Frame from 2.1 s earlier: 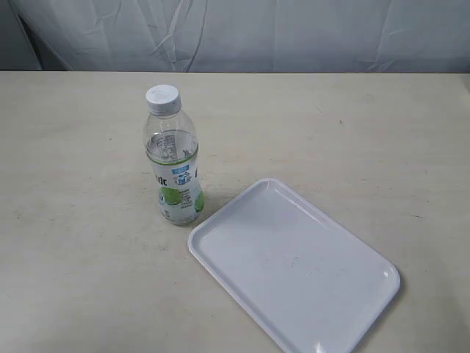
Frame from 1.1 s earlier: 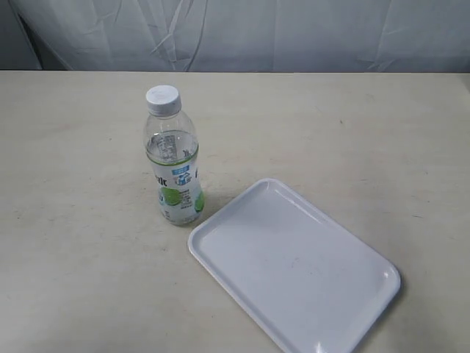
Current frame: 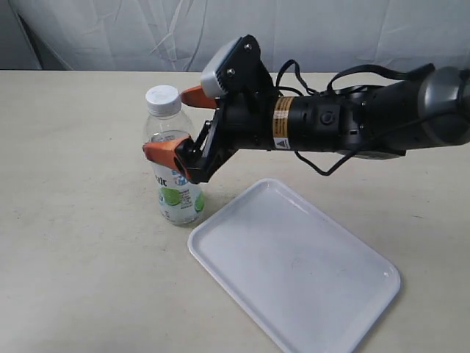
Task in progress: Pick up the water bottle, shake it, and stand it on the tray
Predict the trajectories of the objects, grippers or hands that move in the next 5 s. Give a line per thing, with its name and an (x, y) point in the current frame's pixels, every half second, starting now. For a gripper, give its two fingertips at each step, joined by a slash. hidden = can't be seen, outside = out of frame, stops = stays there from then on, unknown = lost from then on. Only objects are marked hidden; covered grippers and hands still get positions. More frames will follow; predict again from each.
clear water bottle with white cap: (174, 159) (174, 159) (174, 158) (177, 154) (209, 87) (284, 120) (285, 86) (299, 172) (306, 180) (312, 188) (315, 200)
robot's right gripper: (147, 151)/(184, 98) (148, 169)/(182, 123) (129, 156)/(172, 113) (143, 147)/(174, 120) (170, 69)/(212, 49) (254, 162)/(296, 140) (247, 126)/(292, 106) (264, 162)/(308, 144) (199, 157)/(244, 128) (249, 156)/(293, 136) (283, 179)/(327, 159)

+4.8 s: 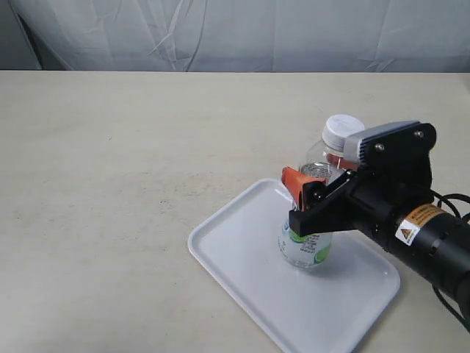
clear water bottle with white cap: (319, 193) (308, 211) (303, 207) (292, 214) stops
robot's right gripper: (284, 174)/(329, 156) (272, 192)/(314, 168) (266, 192)/(308, 170) (257, 201)/(316, 172) (254, 195)/(315, 164) (250, 174)/(314, 136) (266, 134)/(337, 94) (338, 76)/(341, 74) (369, 60)/(371, 60) outside outside

